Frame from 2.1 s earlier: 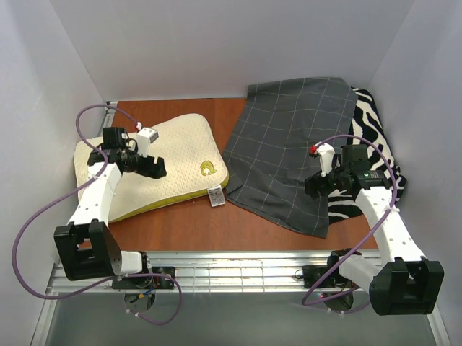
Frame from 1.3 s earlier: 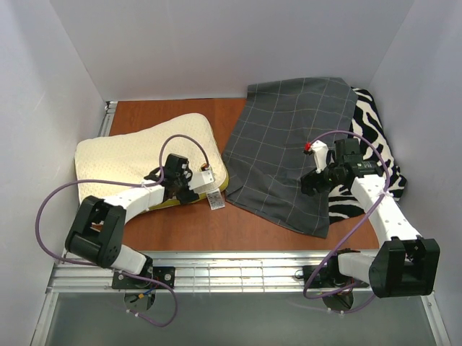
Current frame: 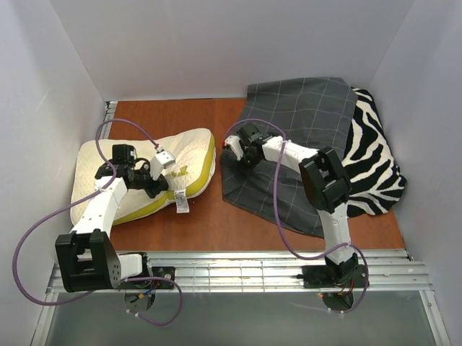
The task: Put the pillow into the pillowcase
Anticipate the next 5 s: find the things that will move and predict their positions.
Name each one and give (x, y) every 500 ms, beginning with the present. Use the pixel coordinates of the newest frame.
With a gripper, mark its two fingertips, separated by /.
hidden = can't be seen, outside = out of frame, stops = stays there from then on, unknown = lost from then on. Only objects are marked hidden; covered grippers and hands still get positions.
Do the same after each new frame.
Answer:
cream pillow with yellow edge: (141, 177) (136, 175) (135, 174) (134, 174) (136, 177) (142, 193) (150, 198) (160, 194) (170, 191) (178, 189) (178, 187)
dark grey checked pillowcase: (289, 153) (285, 139) (285, 139) stops
left gripper: (162, 193)/(167, 188) (153, 188)/(157, 183) (150, 188)/(154, 183) (146, 188)/(151, 182) (145, 194)/(149, 188) (151, 220)/(154, 214) (166, 223)/(169, 218) (183, 213)/(187, 208) (198, 203)/(202, 198) (210, 194)/(215, 189) (212, 189)/(216, 184)
right gripper: (243, 168)/(238, 162) (230, 138)/(224, 133) (234, 147)/(229, 142) (239, 155)/(234, 151) (244, 159)/(239, 154) (246, 144)/(242, 140) (243, 140)/(239, 136) (241, 143)/(237, 140) (241, 148)/(237, 145) (244, 157)/(240, 153) (267, 187)/(260, 179)

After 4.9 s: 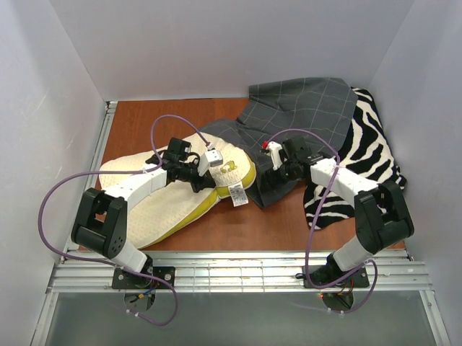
cream pillow with yellow edge: (178, 187) (178, 187) (179, 183) (185, 176) (187, 178) (188, 179) (189, 180) (189, 180) (191, 181) (205, 193) (205, 193)
dark grey checked pillowcase: (284, 136) (284, 136) (283, 132) (278, 128) (277, 135) (275, 142) (274, 145) (274, 145) (275, 145) (282, 149) (282, 148)
left gripper: (212, 189)/(216, 185) (212, 187)/(216, 183) (215, 184)/(219, 180) (222, 173)/(226, 168) (211, 167)/(217, 161) (201, 161)/(209, 155) (186, 155)/(195, 149) (171, 153)/(178, 148) (175, 162)/(182, 159) (192, 171)/(197, 167) (192, 170)/(197, 166)
right gripper: (267, 187)/(261, 180) (263, 185)/(257, 178) (262, 181)/(258, 175) (251, 187)/(247, 182) (248, 186)/(242, 181) (245, 186)/(237, 181) (236, 158)/(227, 151) (225, 142)/(217, 132) (220, 137)/(215, 129) (218, 142)/(213, 135) (223, 142)/(218, 136)

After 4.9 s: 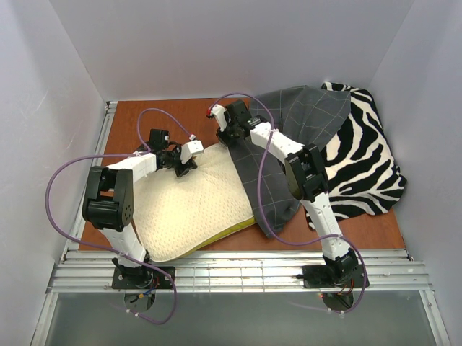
left gripper: (192, 170)/(197, 167) (191, 167)/(196, 163) (195, 166)/(199, 162) (195, 174)/(199, 170) (195, 177)/(199, 174) (195, 177)/(199, 174) (196, 177)/(200, 174) (198, 174)/(202, 170) (196, 172)/(200, 169) (182, 170)/(191, 164) (193, 172)/(201, 166)
right gripper: (223, 143)/(218, 136) (219, 136)/(216, 131) (204, 134)/(200, 130) (208, 140)/(204, 135) (209, 143)/(205, 138) (212, 143)/(208, 137) (220, 143)/(214, 136) (214, 143)/(211, 138) (202, 139)/(199, 135) (232, 142)/(225, 137) (247, 155)/(240, 150)

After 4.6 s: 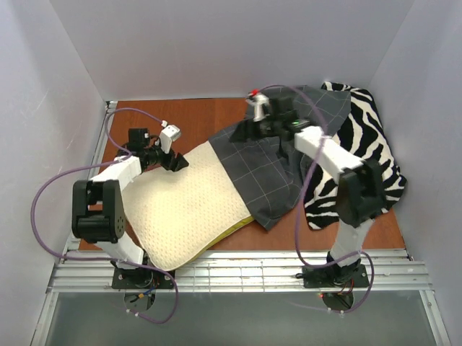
cream pillow with yellow edge: (202, 196) (203, 188) (204, 180) (204, 172) (201, 163) (198, 158) (198, 160) (200, 178) (203, 184) (204, 185) (207, 188)
dark grey checked pillowcase: (279, 150) (279, 142) (279, 135) (279, 128) (280, 123) (281, 121) (281, 122) (280, 136) (278, 149) (277, 151) (278, 153)
left gripper: (180, 170)/(189, 164) (197, 173)/(205, 167) (214, 176)/(220, 170) (231, 179)/(235, 173) (229, 162)/(233, 157) (225, 153)/(228, 149) (223, 156)/(226, 151) (221, 185)/(225, 180) (191, 159)/(199, 154) (179, 159)/(188, 156) (186, 166)/(191, 164)
right gripper: (238, 142)/(230, 138) (249, 158)/(243, 153) (261, 174)/(255, 168) (273, 190)/(268, 184) (254, 172)/(250, 166) (242, 165)/(238, 159) (240, 167)/(236, 162) (239, 206)/(234, 201) (248, 166)/(241, 162) (248, 169)/(241, 163) (249, 170)/(244, 165)

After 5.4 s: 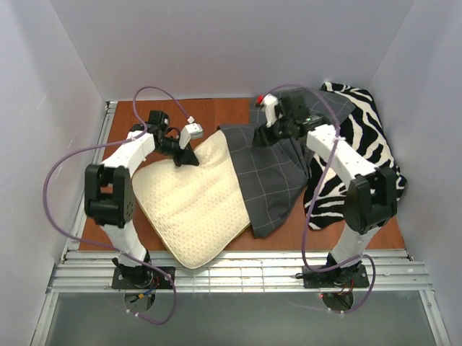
cream pillow with yellow edge: (213, 192) (220, 174) (222, 176) (222, 176) (221, 175) (220, 174) (218, 173) (214, 177) (210, 180) (206, 184) (206, 184)
dark grey checked pillowcase: (281, 154) (291, 149) (292, 148) (292, 148) (291, 147) (286, 144) (282, 142) (275, 142) (268, 142) (261, 143) (261, 143)
left gripper: (195, 166)/(199, 163) (211, 147)/(216, 143) (214, 148)/(219, 143) (214, 148)/(219, 143) (214, 149)/(219, 145) (213, 153)/(217, 149) (212, 156)/(216, 153) (201, 157)/(205, 153) (190, 158)/(195, 153) (179, 159)/(185, 153) (192, 190)/(201, 181)
right gripper: (260, 148)/(253, 142) (248, 128)/(240, 119) (253, 122)/(246, 111) (254, 116)/(247, 107) (248, 118)/(242, 110) (238, 122)/(232, 115) (227, 126)/(222, 120) (228, 132)/(222, 126) (229, 139)/(221, 132) (230, 145)/(220, 137) (249, 188)/(242, 177)

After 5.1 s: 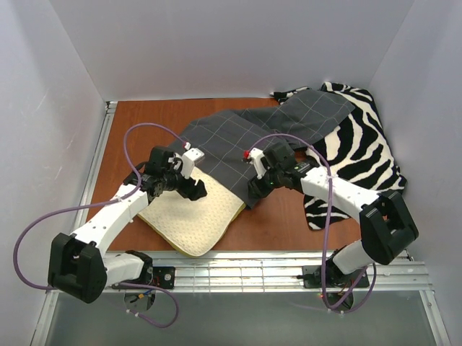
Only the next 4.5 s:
cream pillow with yellow edge: (206, 184) (206, 184) (206, 184) (206, 171) (210, 171) (208, 160) (211, 158) (216, 172) (215, 181) (216, 181)
dark grey checked pillowcase: (261, 143) (261, 143) (261, 143) (261, 137) (261, 137) (263, 129) (267, 131) (268, 146) (261, 157) (260, 162)
left gripper: (196, 200)/(206, 189) (202, 206)/(213, 194) (219, 239)/(231, 228) (213, 208)/(220, 197) (217, 205)/(224, 195) (209, 173)/(214, 165) (211, 164)/(215, 158) (205, 171)/(211, 165) (172, 166)/(180, 160) (163, 173)/(169, 170)
right gripper: (255, 200)/(248, 189) (255, 213)/(247, 205) (251, 205)/(246, 198) (250, 202)/(245, 196) (250, 203)/(245, 197) (224, 186)/(219, 180) (220, 190)/(215, 185) (245, 217)/(238, 214) (247, 207)/(238, 205) (219, 167)/(210, 162)

